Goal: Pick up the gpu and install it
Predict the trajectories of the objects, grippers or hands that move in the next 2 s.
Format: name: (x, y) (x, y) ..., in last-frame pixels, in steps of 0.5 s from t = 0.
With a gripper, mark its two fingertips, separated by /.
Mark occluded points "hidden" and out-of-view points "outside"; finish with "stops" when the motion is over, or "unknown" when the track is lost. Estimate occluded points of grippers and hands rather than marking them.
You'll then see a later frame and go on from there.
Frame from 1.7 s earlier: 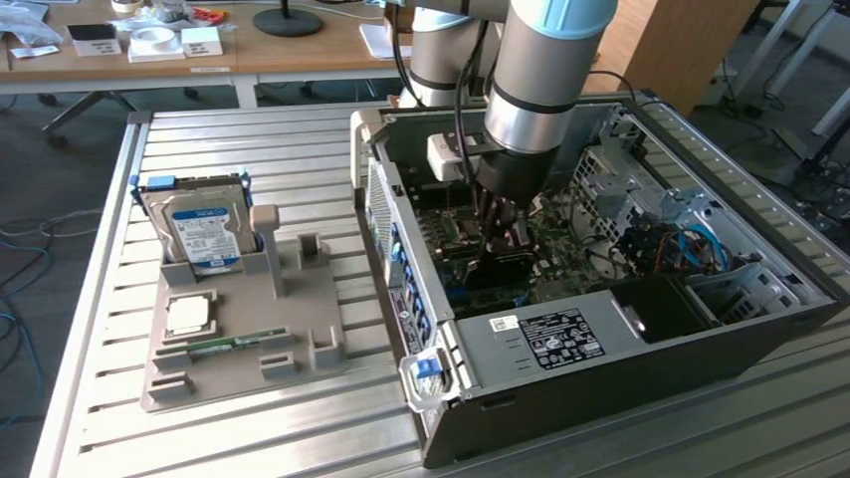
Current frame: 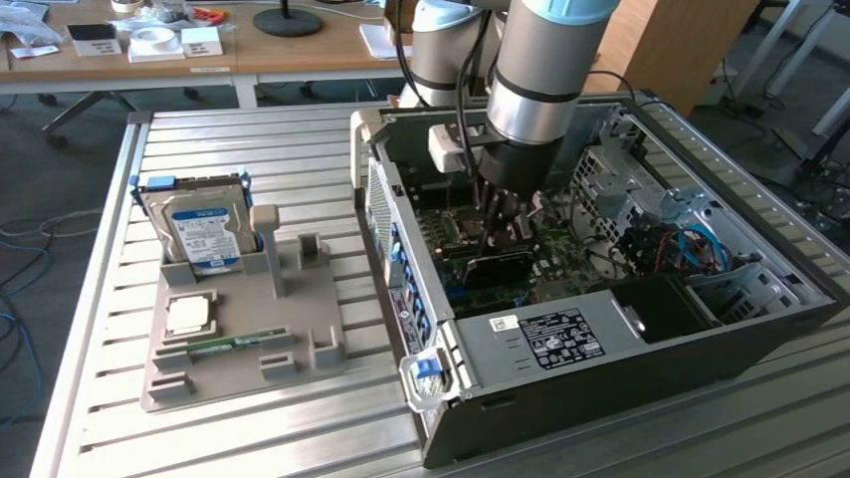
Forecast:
gripper: (487, 251)/(487, 252) (487, 251)/(487, 251) (488, 247)/(488, 247) (491, 238)/(491, 239) (493, 229)/(494, 230)

